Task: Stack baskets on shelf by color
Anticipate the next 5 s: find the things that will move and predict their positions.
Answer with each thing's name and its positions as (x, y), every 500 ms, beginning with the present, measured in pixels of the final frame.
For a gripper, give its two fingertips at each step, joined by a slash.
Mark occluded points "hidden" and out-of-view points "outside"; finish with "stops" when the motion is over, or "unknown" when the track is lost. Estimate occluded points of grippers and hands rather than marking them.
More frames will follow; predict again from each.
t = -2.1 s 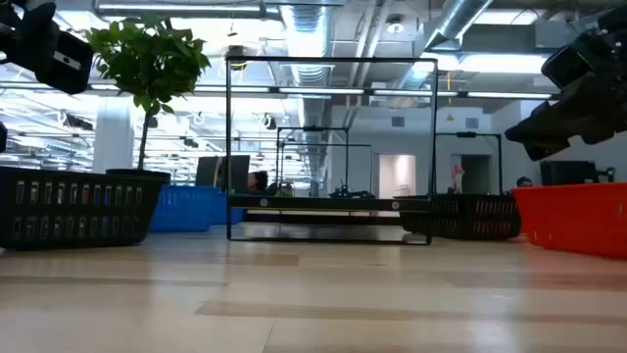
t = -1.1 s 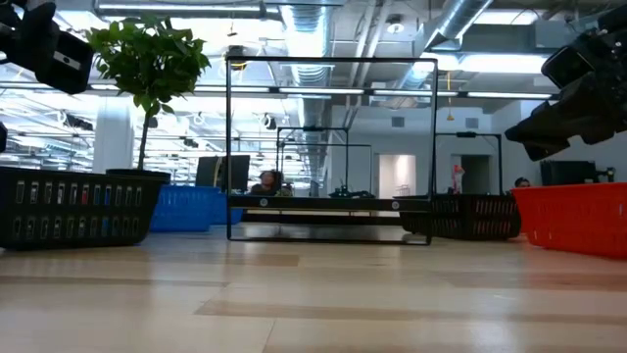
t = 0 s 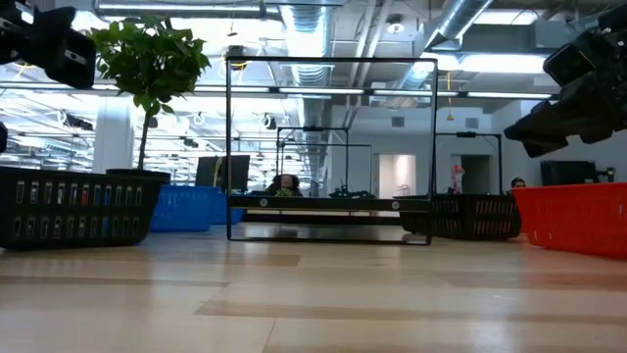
small red plastic basket: (502, 217) (502, 217) (502, 217) (502, 217) (502, 217) (502, 217) (502, 217) (482, 196) (449, 161) (416, 127) (390, 136)
robot's left gripper: (75, 13)/outside outside (117, 5)/outside (134, 15)/outside (137, 31)/(136, 6) (137, 20)/outside (138, 29)/(134, 2) (138, 33)/(135, 7) stops
robot's right gripper: (516, 128)/(503, 136) (506, 47)/(493, 63) outside/(502, 2) (474, 38)/(476, 51) (494, 114)/(506, 119) (494, 160)/(514, 163) (497, 190)/(525, 189) (515, 218)/(532, 215) (516, 197)/(517, 197) (446, 124)/(447, 124) (381, 132)/(381, 132)

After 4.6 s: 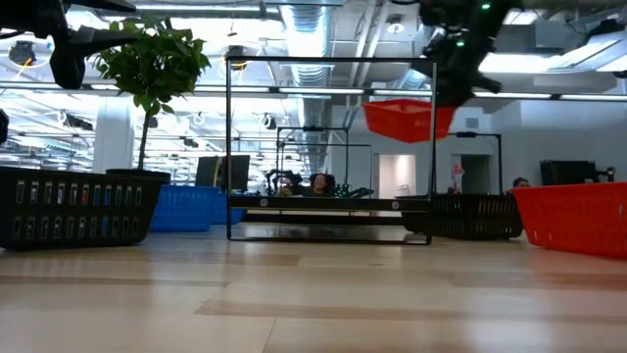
small red plastic basket: (409, 120) (385, 140) (360, 161) (335, 181) (335, 181) (335, 181) (335, 182) (334, 183) (327, 180) (325, 181) (324, 184)
robot's right gripper: (433, 122)/(433, 122) (372, 138)/(373, 138) (357, 175)/(358, 174) (350, 145)/(355, 142) (334, 135)/(337, 136) (332, 168)/(336, 167) (340, 177)/(342, 176) (345, 177)/(346, 177) (334, 173)/(334, 172) (333, 173)/(334, 171) (326, 171)/(326, 167)

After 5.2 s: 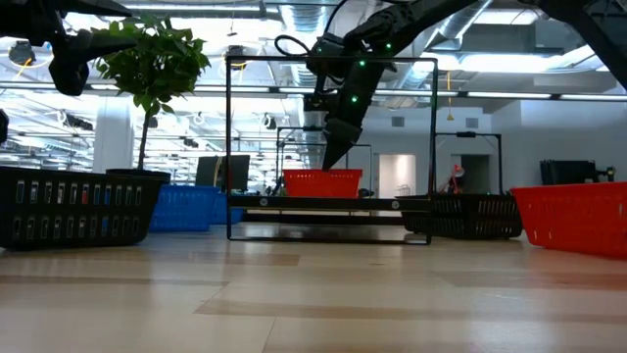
blue plastic basket: (165, 208) (165, 208) (165, 208) (165, 208) (165, 208) (165, 208) (165, 199) (170, 202) (172, 197) (178, 179) (244, 150)
robot's right gripper: (323, 168)/(325, 164) (294, 121)/(298, 119) (234, 99)/(238, 98) (190, 121)/(199, 119) (198, 138)/(206, 138) (205, 182)/(213, 180) (213, 188)/(223, 187) (218, 193)/(228, 192) (226, 207)/(231, 206) (228, 203)/(229, 203) (275, 137)/(275, 137)

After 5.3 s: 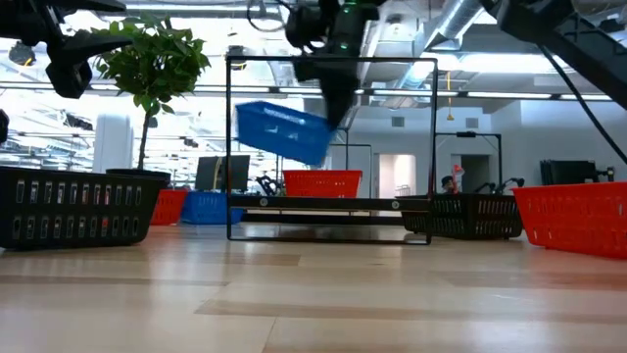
blue plastic basket: (284, 132) (322, 176) stops
black plastic basket: (462, 217) (462, 217) (462, 217) (462, 217) (462, 217) (462, 217) (462, 217) (462, 217) (463, 217) (462, 206) (436, 152)
robot's left gripper: (133, 39)/(126, 10) (133, 41)/(126, 13) (133, 42)/(126, 15) (132, 41)/(124, 13) (131, 44)/(123, 15) (128, 61)/(121, 34) stops
robot's right gripper: (335, 135)/(335, 135) (364, 165)/(364, 165) (366, 166)/(366, 166) (361, 164)/(361, 164) (344, 116)/(343, 123) (237, 71)/(241, 78) (277, 45)/(286, 51) (428, 108)/(440, 103) (479, 191)/(495, 189) (483, 217)/(496, 214) (485, 205)/(486, 205)

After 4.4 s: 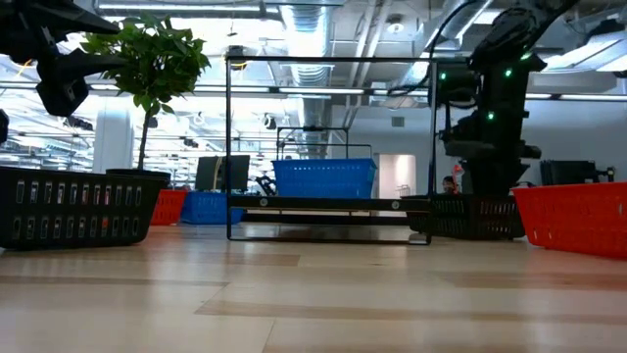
black plastic basket: (467, 217) (441, 163) (414, 109) (325, 77) (305, 90) (328, 106) (337, 147) (351, 160) (351, 157) (340, 167) (333, 172)
robot's right gripper: (481, 210)/(495, 208) (489, 216)/(490, 216) (421, 114)/(422, 114) (320, 89)/(320, 89) (311, 111)/(311, 112) (327, 126)/(327, 126) (335, 161)/(335, 161) (347, 166)/(347, 166) (346, 164)/(346, 164) (336, 162)/(336, 162) (334, 173)/(334, 175)

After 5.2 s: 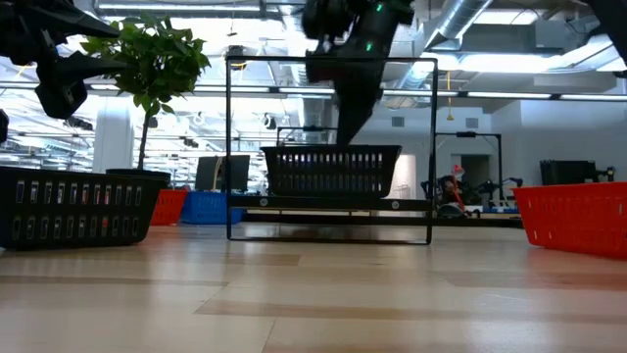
red plastic basket: (593, 219) (593, 219) (593, 219) (590, 219) (537, 207) (457, 156) (407, 119) (373, 100) (351, 96) (337, 111) (331, 99)
robot's left gripper: (127, 65)/(121, 37) (126, 65)/(119, 37) (129, 67)/(123, 40) (129, 69)/(123, 42) (128, 70)/(123, 44) (128, 70)/(123, 44) (130, 73)/(126, 47) (133, 33)/(128, 6) (132, 10)/outside stops
robot's right gripper: (341, 145)/(341, 149) (444, 142)/(441, 146) (557, 165)/(540, 169) (570, 212)/(553, 210) (532, 200)/(532, 200) (463, 138)/(463, 137) (412, 103)/(412, 103) (383, 91)/(383, 91) (366, 86)/(366, 87) (349, 113)/(349, 113) (340, 90)/(340, 91)

